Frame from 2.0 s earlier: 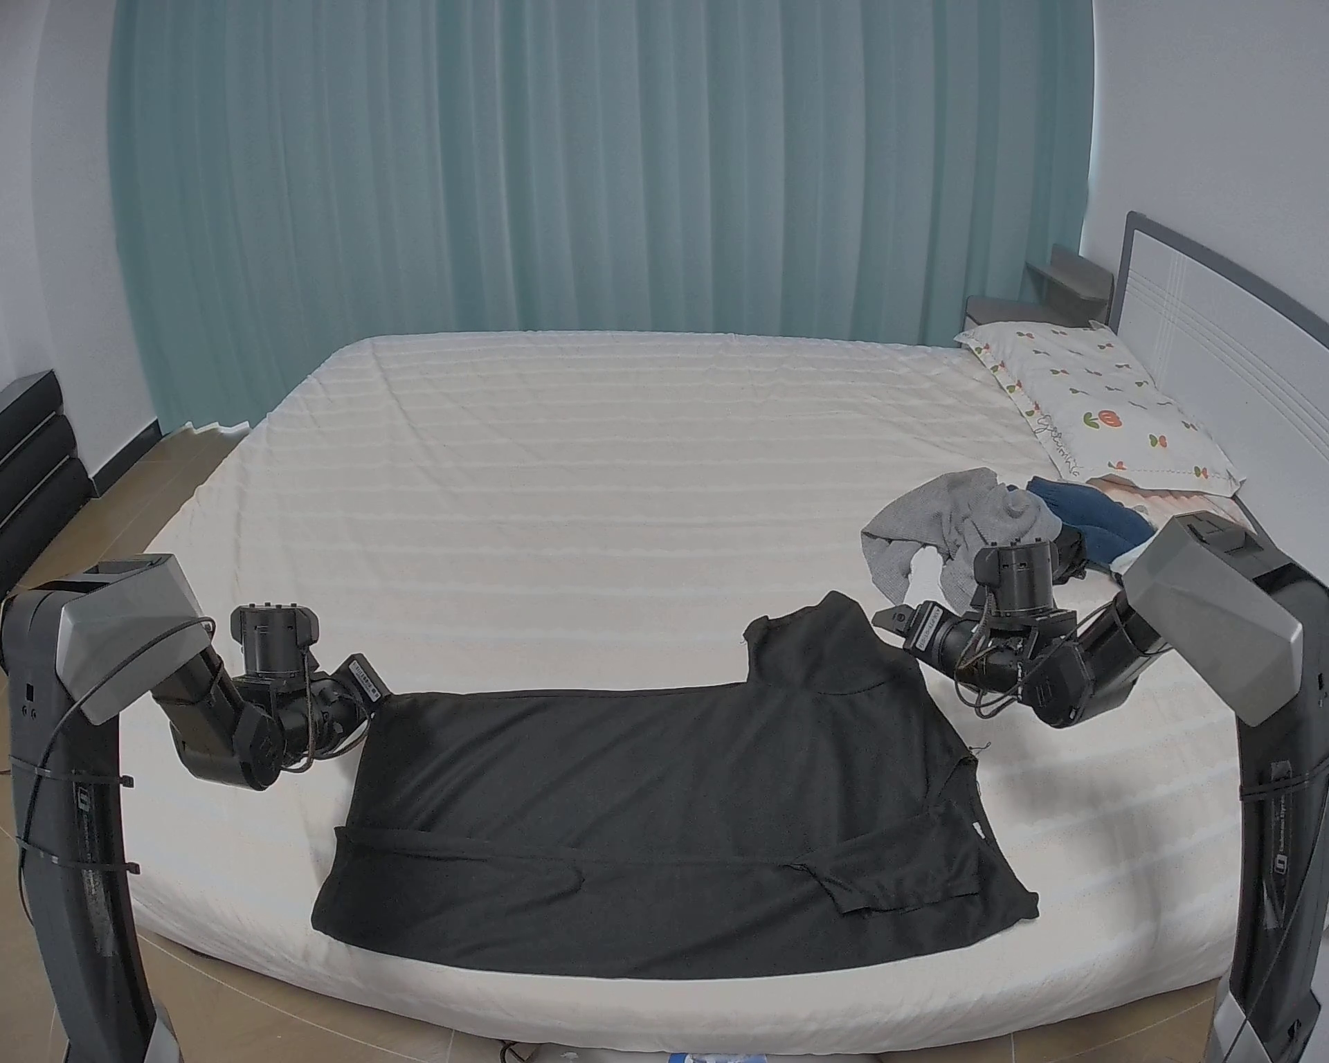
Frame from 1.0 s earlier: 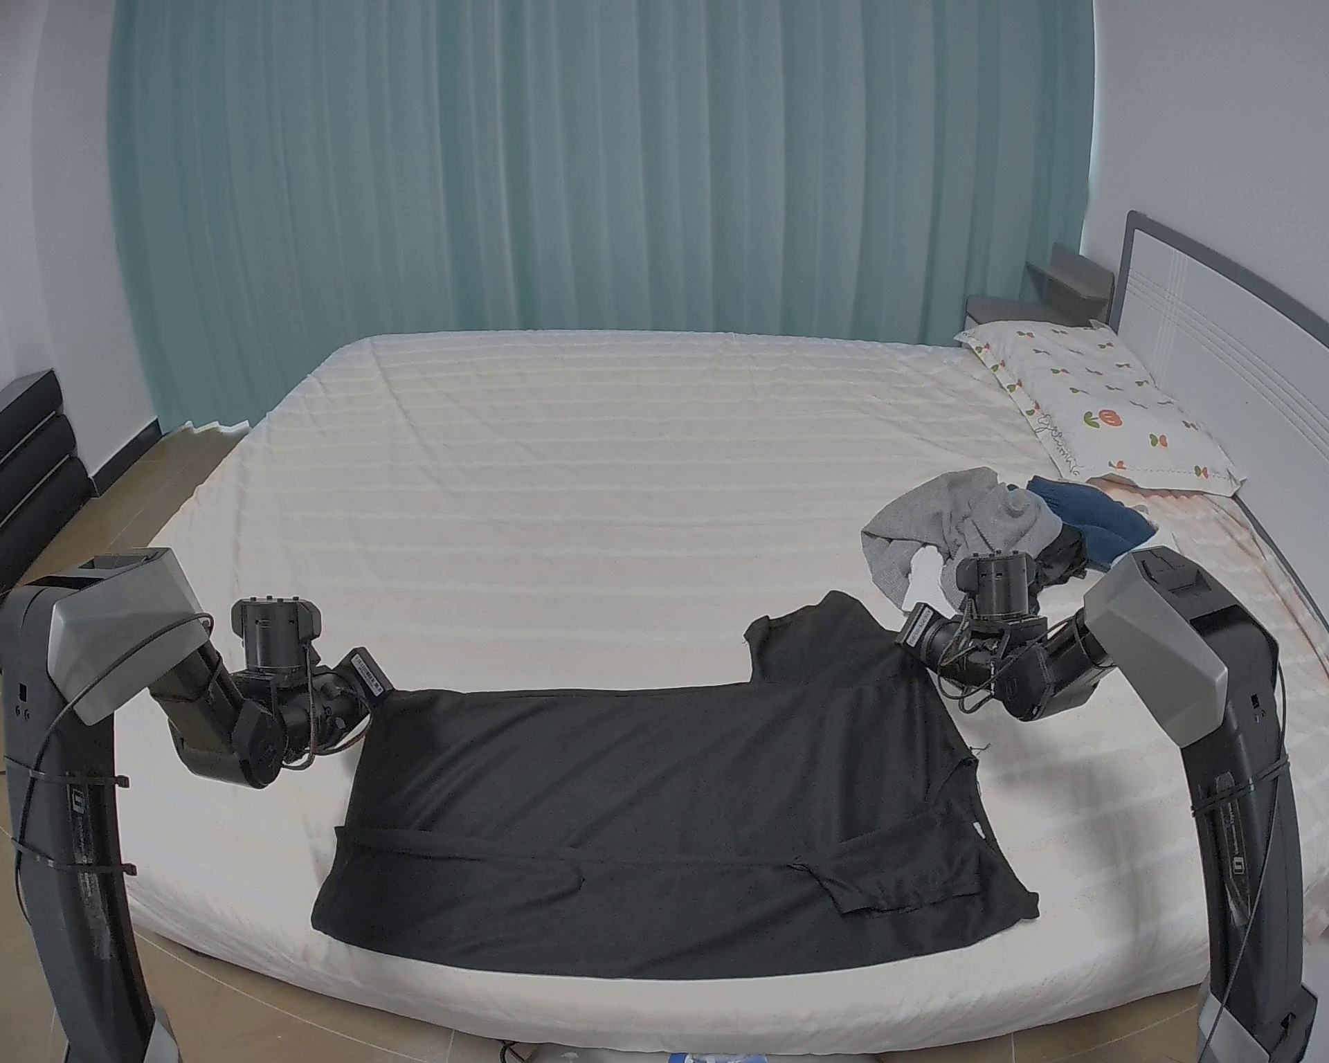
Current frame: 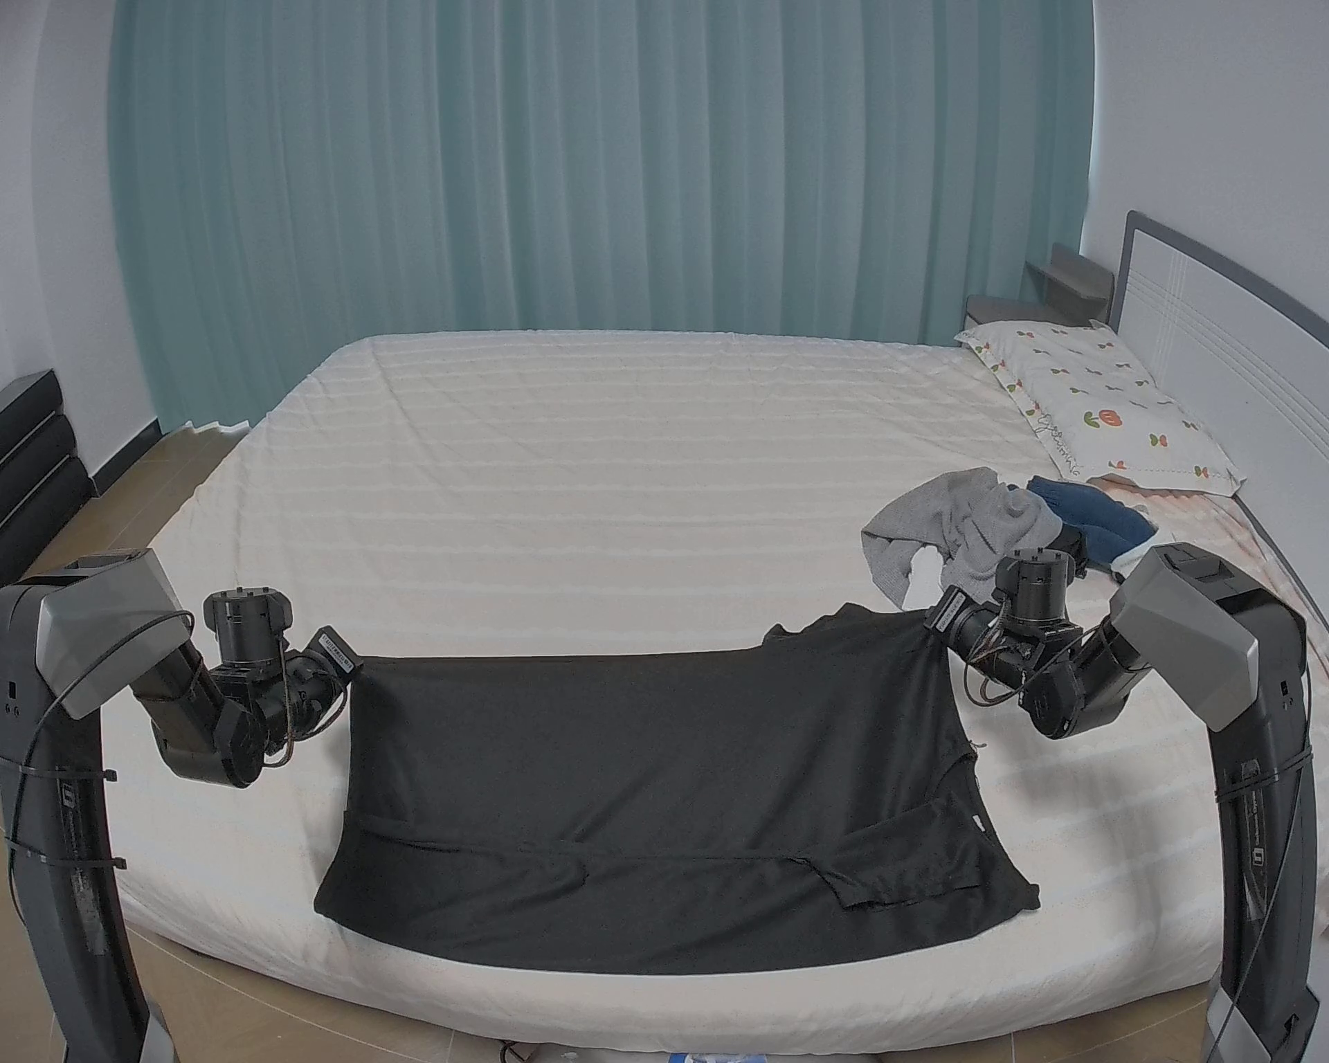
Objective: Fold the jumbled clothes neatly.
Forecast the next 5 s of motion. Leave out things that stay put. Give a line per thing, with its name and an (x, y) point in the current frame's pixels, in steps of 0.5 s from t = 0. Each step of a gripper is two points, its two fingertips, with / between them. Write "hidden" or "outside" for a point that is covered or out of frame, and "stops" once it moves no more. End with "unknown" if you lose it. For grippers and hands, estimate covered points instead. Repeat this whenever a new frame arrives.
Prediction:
black T-shirt: (673, 795) (675, 801) (675, 819) (677, 841) (680, 854) stops
robot's left gripper: (350, 662)/(353, 659) (352, 671)/(355, 668) (342, 694)/(345, 691) (331, 763)/(334, 761) (336, 824)/(339, 823) (325, 842)/(353, 831) (282, 813)/(334, 770) (331, 775)/(378, 722) (344, 771)/(392, 718) (342, 781)/(391, 737) (356, 761)/(359, 758)
robot's right gripper: (939, 605)/(942, 608) (939, 630)/(942, 632) (957, 671)/(960, 673) (973, 737)/(977, 737) (976, 777)/(980, 777) (953, 776)/(994, 781) (969, 729)/(1026, 754) (972, 705)/(1021, 747) (968, 699)/(1016, 743) (954, 707)/(1005, 749) (921, 723)/(964, 755)

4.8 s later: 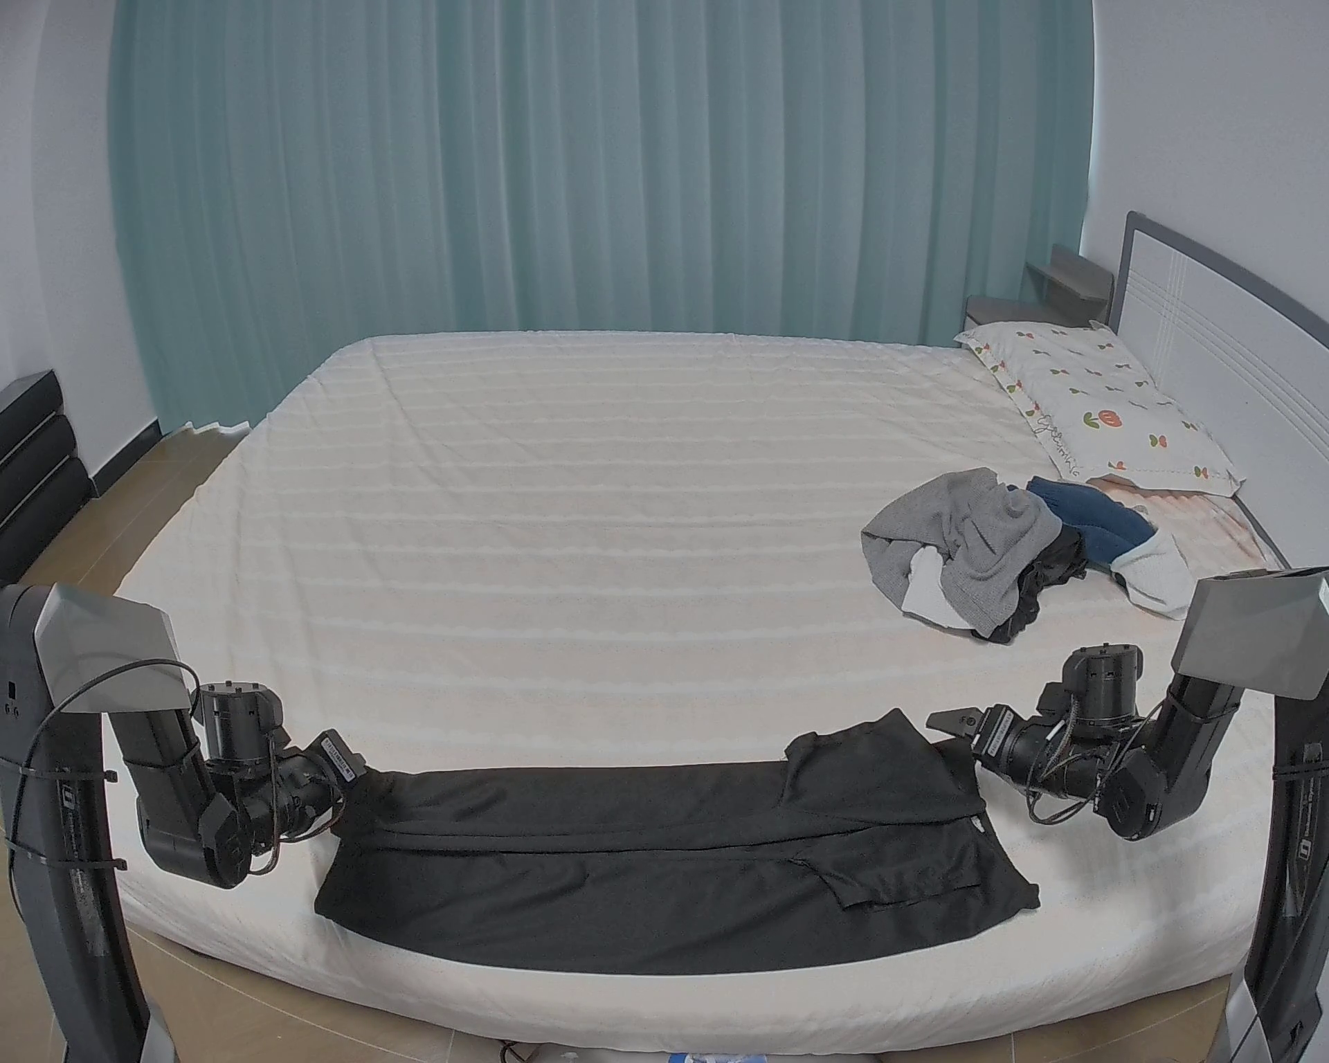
robot's left gripper: (357, 761)/(360, 758) (353, 759)/(356, 757) (342, 755)/(345, 752) (319, 799)/(363, 739) (308, 805)/(345, 737) (309, 810)/(346, 742) (310, 812)/(347, 744) (309, 812)/(347, 745) (309, 811)/(347, 744) (314, 832)/(362, 770) (308, 849)/(368, 796)
robot's right gripper: (930, 712)/(982, 753) (946, 726)/(949, 729) (957, 721)/(961, 725) (948, 668)/(997, 717) (902, 708)/(961, 742) (890, 720)/(940, 743) (930, 762)/(934, 763) (941, 781)/(944, 782) (936, 780)/(970, 788) (940, 740)/(1000, 780) (929, 747)/(991, 793)

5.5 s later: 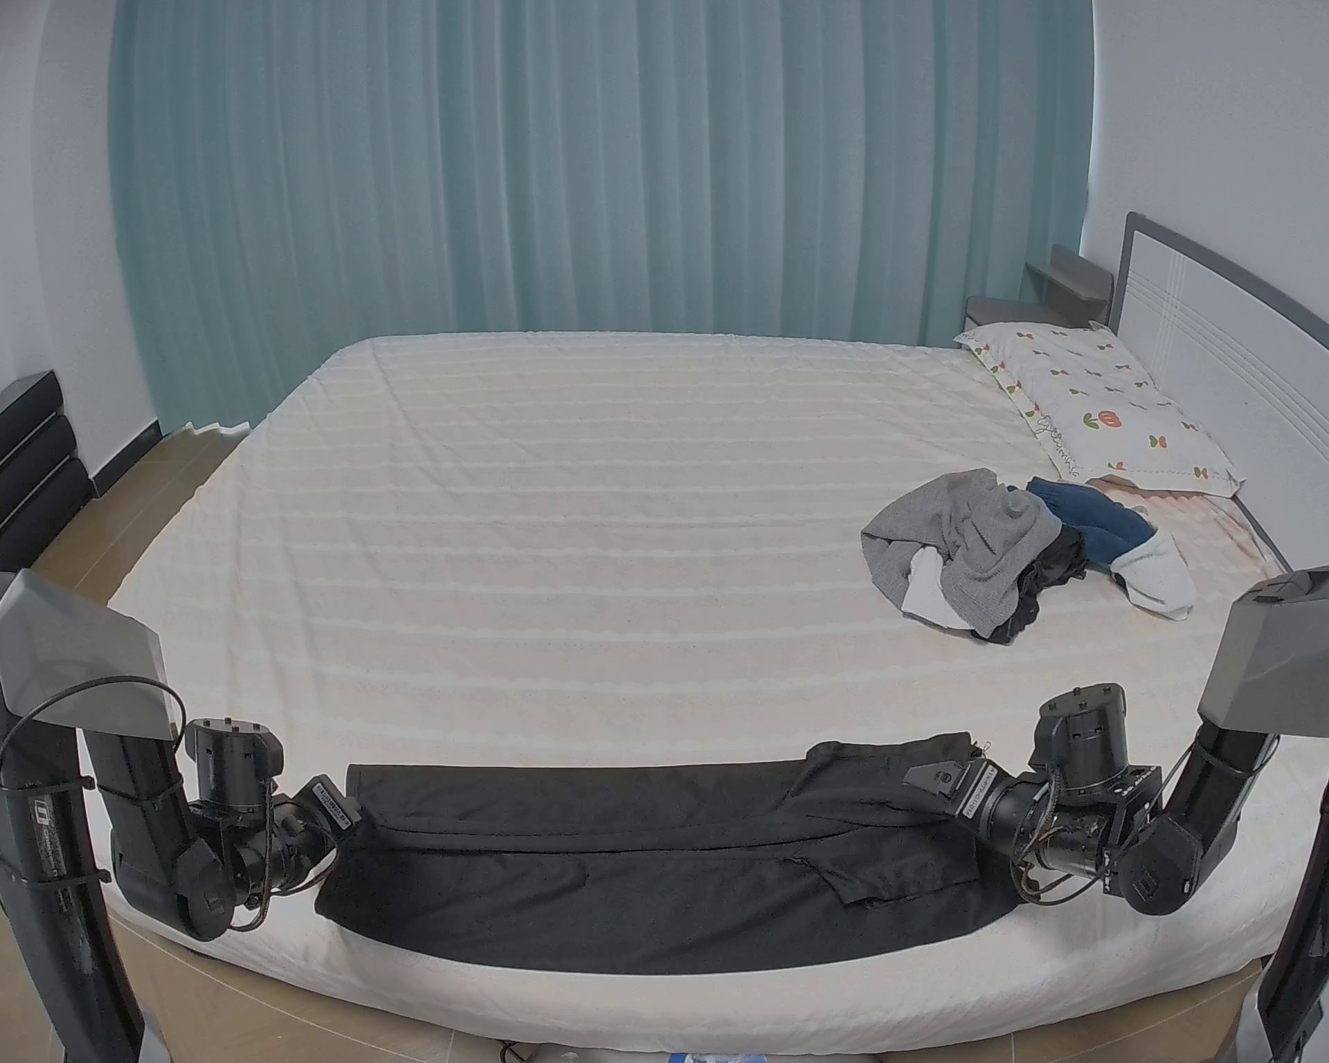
black T-shirt: (679, 860) (679, 860) (679, 860) (678, 857) (674, 841) (674, 832) (681, 850) stops
robot's left gripper: (340, 816)/(352, 805) (335, 785)/(338, 781) (334, 776)/(336, 773) (333, 768)/(336, 765) (324, 691)/(327, 688) (316, 746)/(319, 743) (326, 836)/(329, 834) (323, 849)/(333, 841) (291, 867)/(348, 817) (281, 856)/(320, 790) (283, 862)/(321, 796)
robot's right gripper: (912, 765)/(978, 814) (865, 765)/(929, 825) (867, 763)/(930, 827) (904, 800)/(908, 804) (908, 671)/(910, 675) (936, 737)/(940, 740) (936, 788)/(939, 790) (931, 798)/(934, 800) (915, 753)/(981, 799) (939, 725)/(998, 773) (925, 739)/(984, 781)

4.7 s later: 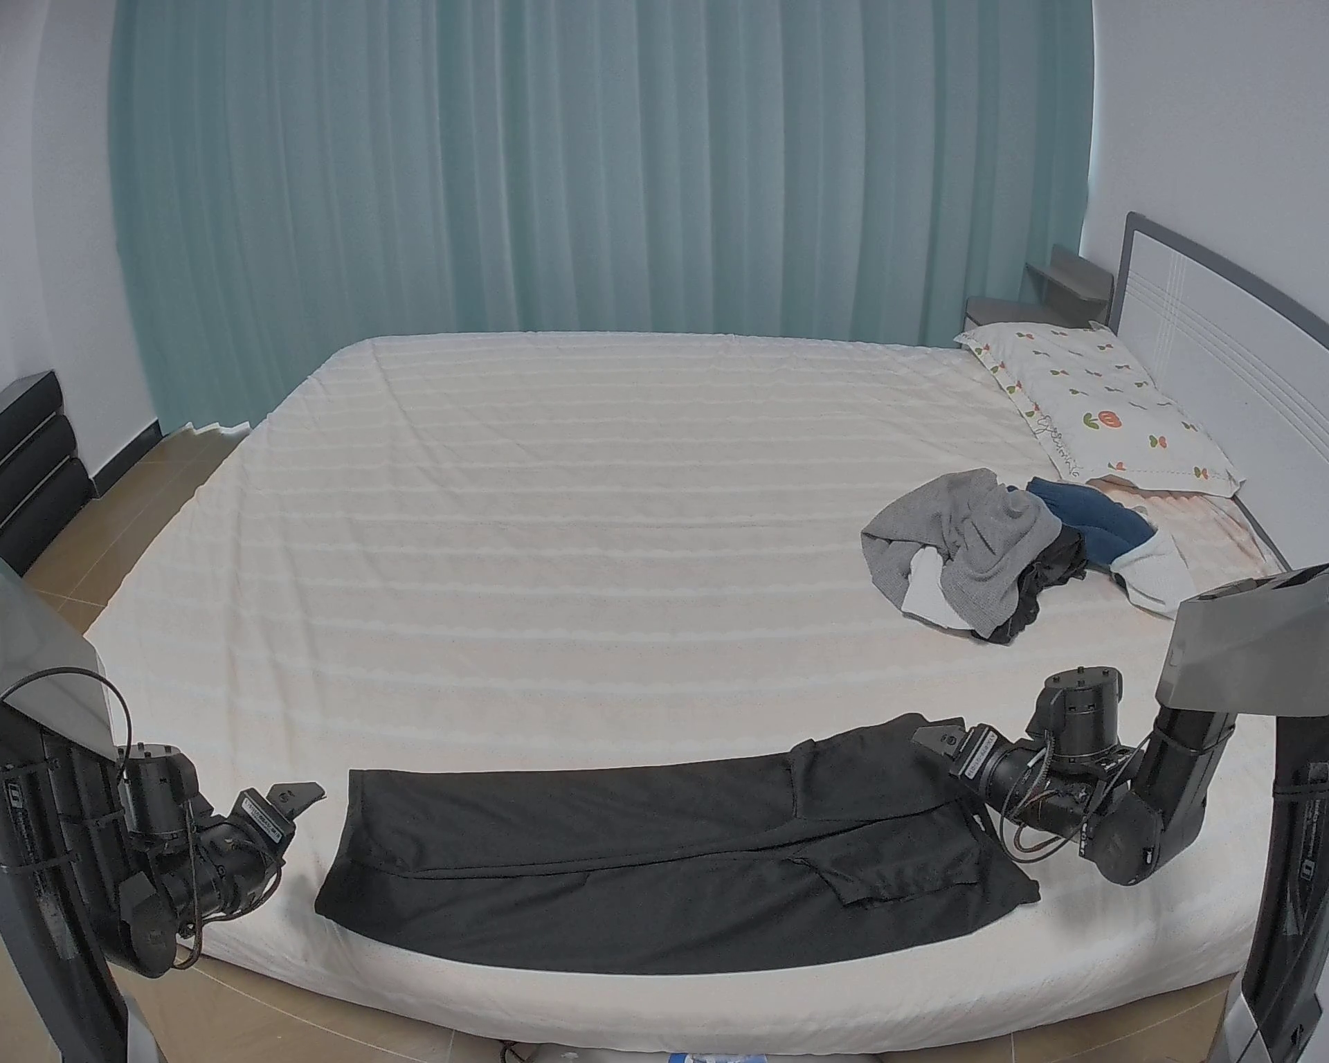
black T-shirt: (681, 853) (681, 853) (681, 855) (681, 855) (681, 855) (681, 855) (681, 855) (678, 854) (675, 853) (671, 833) (669, 824)
robot's left gripper: (281, 857)/(319, 791) (284, 863)/(322, 798) (285, 865)/(324, 800) (301, 865)/(348, 807) (310, 843)/(377, 809) (332, 852)/(403, 824) (347, 851)/(389, 835) (329, 833)/(334, 831) (322, 821)/(327, 818) (320, 816)/(325, 813) (325, 799)/(330, 795)
robot's right gripper: (922, 727)/(980, 772) (933, 748)/(984, 785) (967, 783)/(970, 785) (952, 776)/(1002, 811) (958, 779)/(1018, 821) stops

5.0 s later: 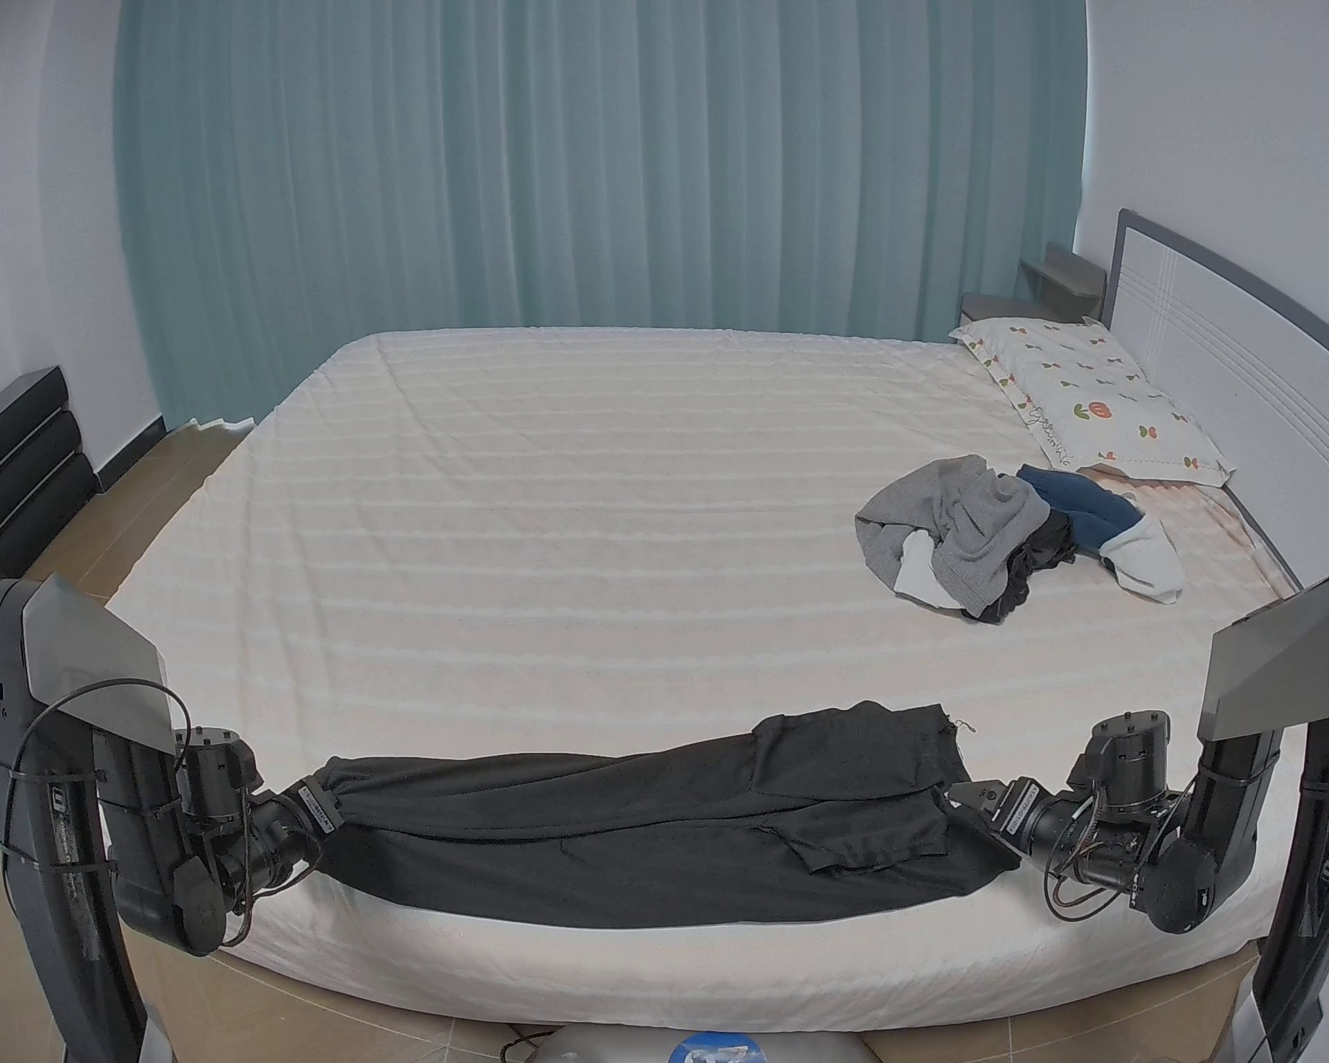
black T-shirt: (669, 824) (653, 823) (629, 822) (575, 822) (522, 821) (487, 824) (484, 826) (484, 826) (484, 826) (489, 812) (495, 792)
robot's left gripper: (325, 799)/(330, 795) (338, 798)/(344, 795) (370, 775)/(376, 772) (456, 761)/(462, 759) (533, 758)/(541, 756) (560, 762)/(567, 759) (548, 789)/(619, 759) (543, 796)/(634, 759) (533, 792)/(625, 754) (506, 807)/(594, 763) (432, 818)/(506, 768)
robot's right gripper: (954, 782)/(1012, 828) (927, 789)/(988, 831) (930, 788)/(991, 830) (926, 787)/(988, 829) (921, 787)/(984, 829) (919, 788)/(981, 829) (920, 798)/(981, 839) (918, 803)/(980, 844) stops

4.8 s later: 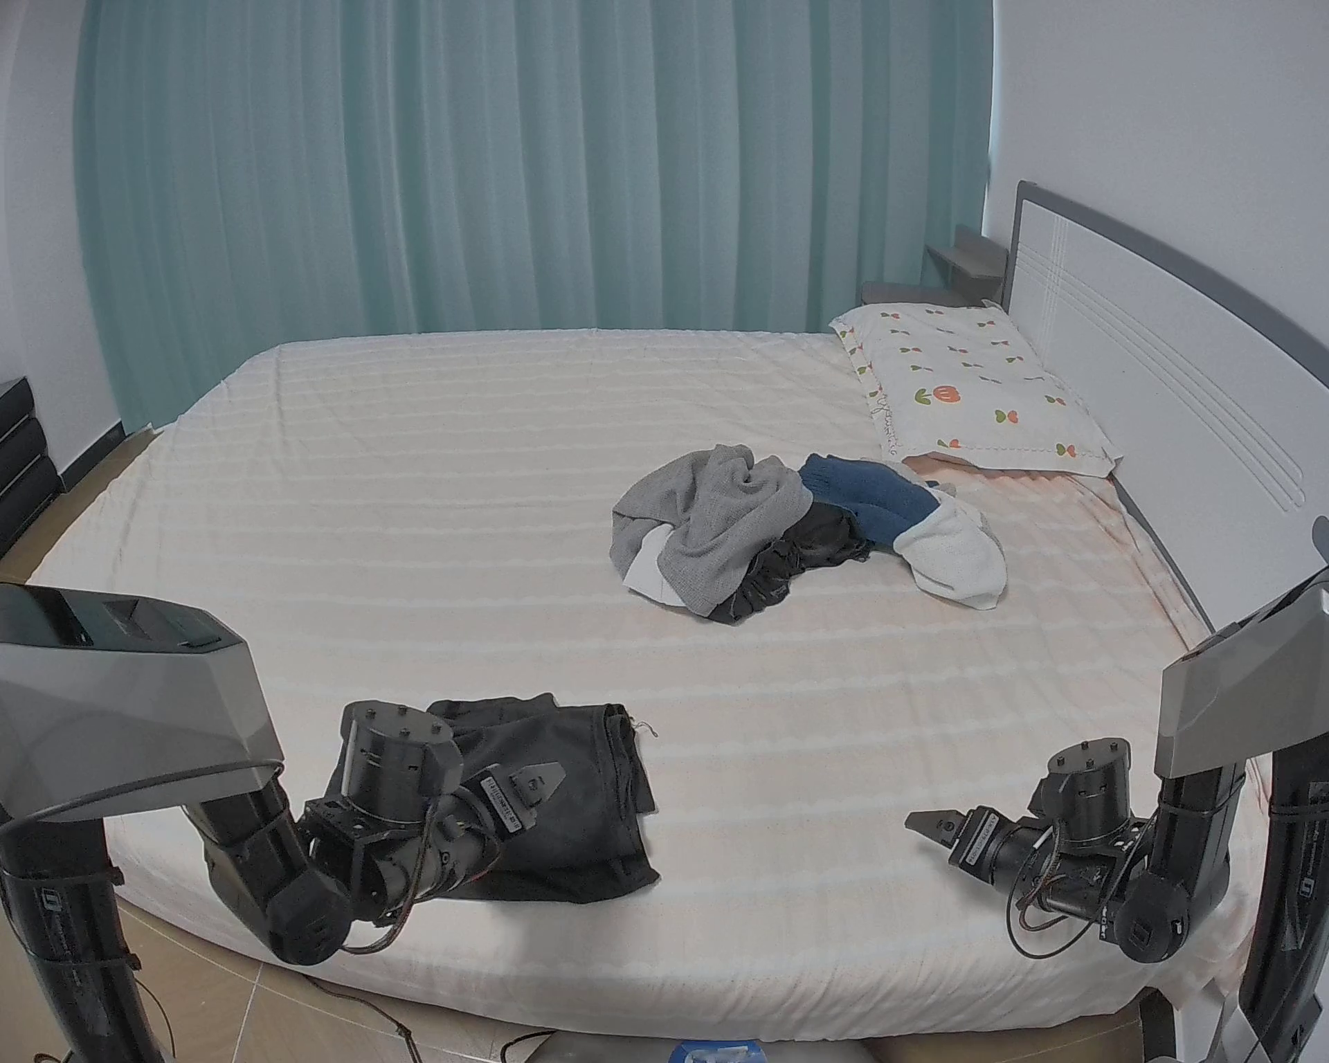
black T-shirt: (492, 801) (501, 779) (505, 779) (527, 781) (619, 783) (693, 787) (698, 795) (698, 795) (704, 795) (710, 795) (716, 795)
robot's left gripper: (469, 817)/(550, 770) (416, 828)/(489, 778) (416, 829)/(487, 774) (414, 836)/(480, 775) (402, 829)/(460, 762) (405, 833)/(459, 763) (408, 836)/(462, 765) stops
robot's right gripper: (914, 810)/(978, 850) (908, 808)/(972, 847) (891, 812)/(957, 849) (877, 807)/(944, 842) (859, 785)/(926, 822) (851, 763)/(919, 798) (848, 771)/(902, 796) (871, 795)/(875, 797) (881, 799)/(885, 800) (856, 784)/(927, 815) (860, 787)/(931, 818)

